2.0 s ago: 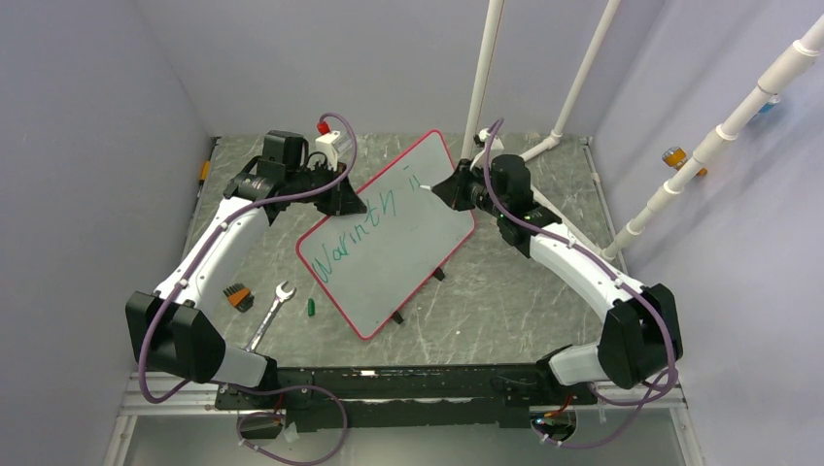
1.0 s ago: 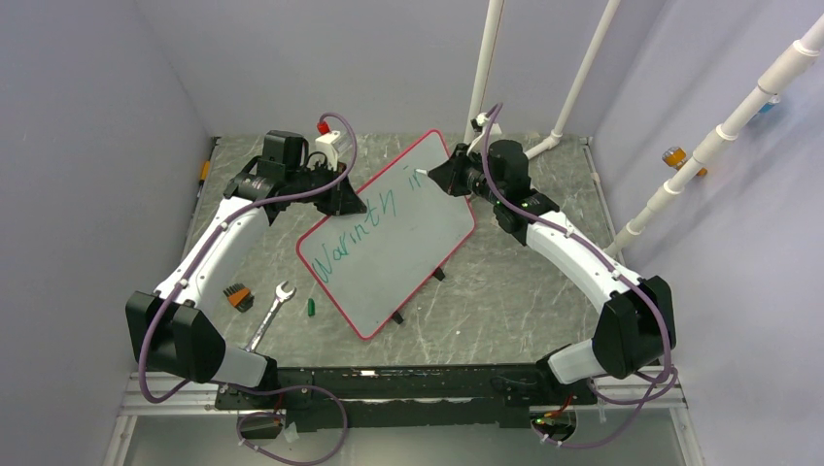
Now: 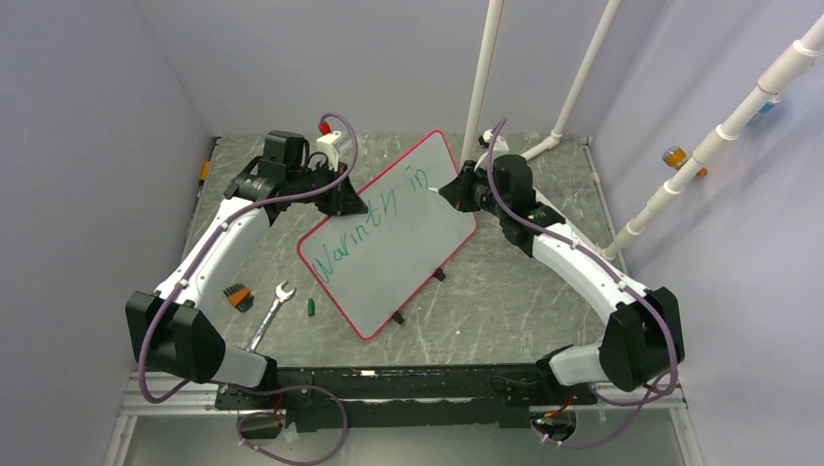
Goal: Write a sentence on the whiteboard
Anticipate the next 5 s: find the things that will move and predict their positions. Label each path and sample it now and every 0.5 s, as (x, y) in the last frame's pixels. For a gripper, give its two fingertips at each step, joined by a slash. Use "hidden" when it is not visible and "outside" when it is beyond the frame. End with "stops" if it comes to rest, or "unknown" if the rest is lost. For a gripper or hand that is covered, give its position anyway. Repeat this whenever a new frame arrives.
white marker with green ink: (448, 193) (457, 201) (432, 243) (406, 275) (388, 290) (368, 294) (358, 292) (364, 301) (365, 290) (369, 289) (374, 301)
robot's right gripper: (442, 191)/(444, 191) (453, 199)/(455, 198) (427, 242)/(429, 241) (400, 277)/(402, 275) (381, 290)/(383, 287) (360, 297)/(362, 294) (353, 289)/(355, 286) (361, 301)/(363, 299) (361, 287)/(363, 285) (360, 282)/(362, 279) (371, 304)/(373, 301)

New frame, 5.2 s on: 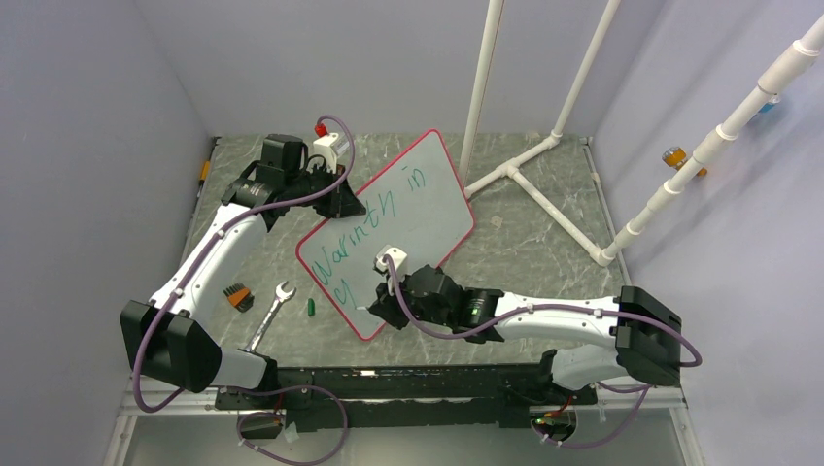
white marker with green ink: (376, 308) (367, 305) (366, 299) (371, 291) (374, 290) (377, 292) (380, 290) (373, 284) (373, 285) (376, 282) (381, 269)
robot's right gripper: (371, 307)/(373, 305) (362, 305)/(364, 303) (359, 298)/(360, 295) (366, 286)/(368, 284) (367, 284)/(370, 282) (371, 291)/(373, 289) (374, 285)/(376, 283) (367, 280)/(369, 278) (366, 282)/(368, 280) (375, 278)/(378, 276) (378, 264)/(380, 262)

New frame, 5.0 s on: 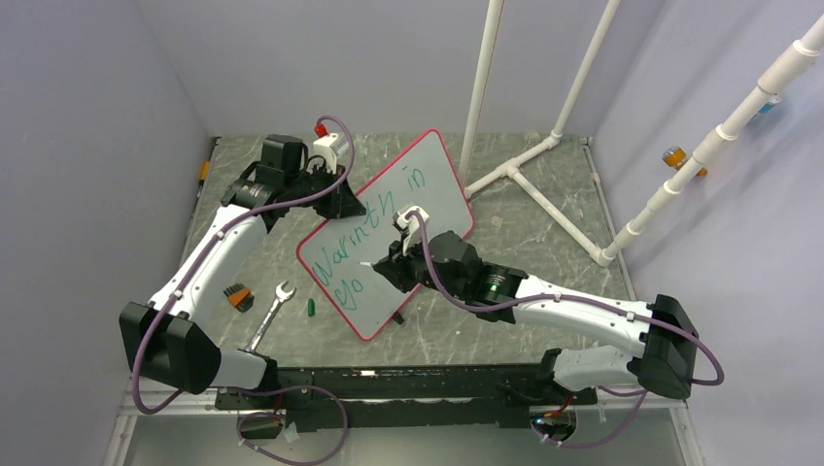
white marker with green ink: (381, 268) (382, 279) (388, 290) (389, 280) (387, 265) (394, 275) (401, 273) (402, 262) (398, 260) (397, 258) (400, 264)
robot's right gripper: (376, 265)/(378, 263) (373, 270)/(375, 268) (384, 289)/(386, 287) (388, 273)/(390, 271) (381, 258)/(383, 256) (390, 274)/(392, 273) (401, 271)/(403, 269) (395, 258)/(398, 256) (392, 255)/(395, 253) (390, 254)/(393, 252) (396, 264)/(399, 262)

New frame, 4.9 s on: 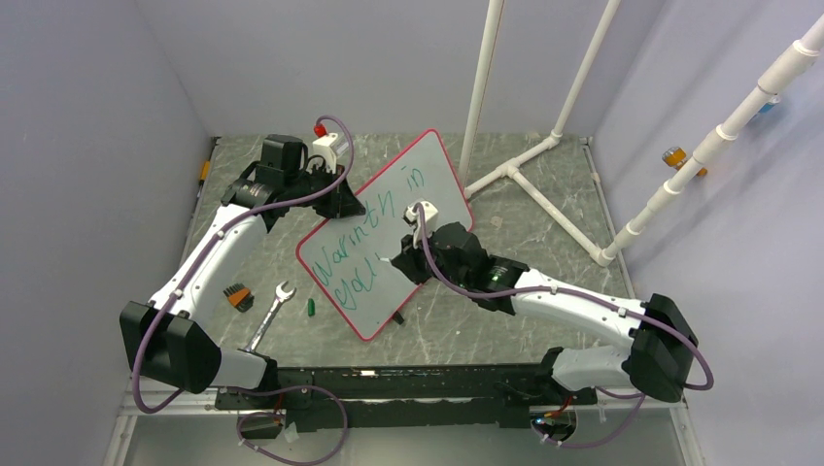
white marker with green ink: (399, 263) (408, 275) (397, 262) (400, 254) (408, 248) (426, 247) (437, 253) (438, 254) (432, 244) stops
robot's right gripper: (394, 260)/(396, 258) (402, 273)/(405, 272) (391, 258)/(393, 256) (396, 249)/(398, 247) (402, 241)/(404, 239) (424, 245)/(426, 243) (435, 253)/(437, 252) (434, 252)/(436, 250) (427, 239)/(430, 237) (421, 233)/(424, 231) (417, 239)/(419, 237)

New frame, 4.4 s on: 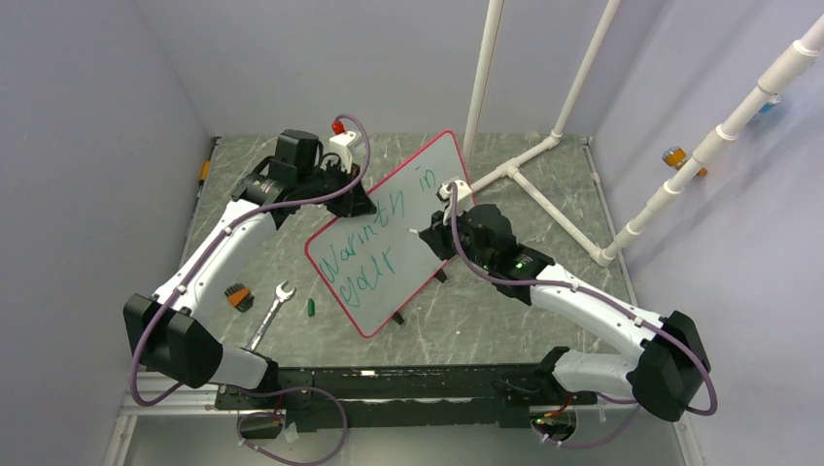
white marker with green ink: (427, 237) (427, 240) (426, 242) (429, 248) (432, 254) (429, 247) (435, 242) (436, 236) stops
robot's right gripper: (422, 233)/(424, 231) (417, 239)/(419, 237) (420, 240)/(423, 238) (428, 246)/(431, 244) (426, 254)/(428, 252) (422, 246)/(424, 244) (430, 238)/(433, 237) (431, 232)/(433, 230) (430, 234)/(432, 232) (432, 239)/(435, 237) (434, 228)/(437, 227)

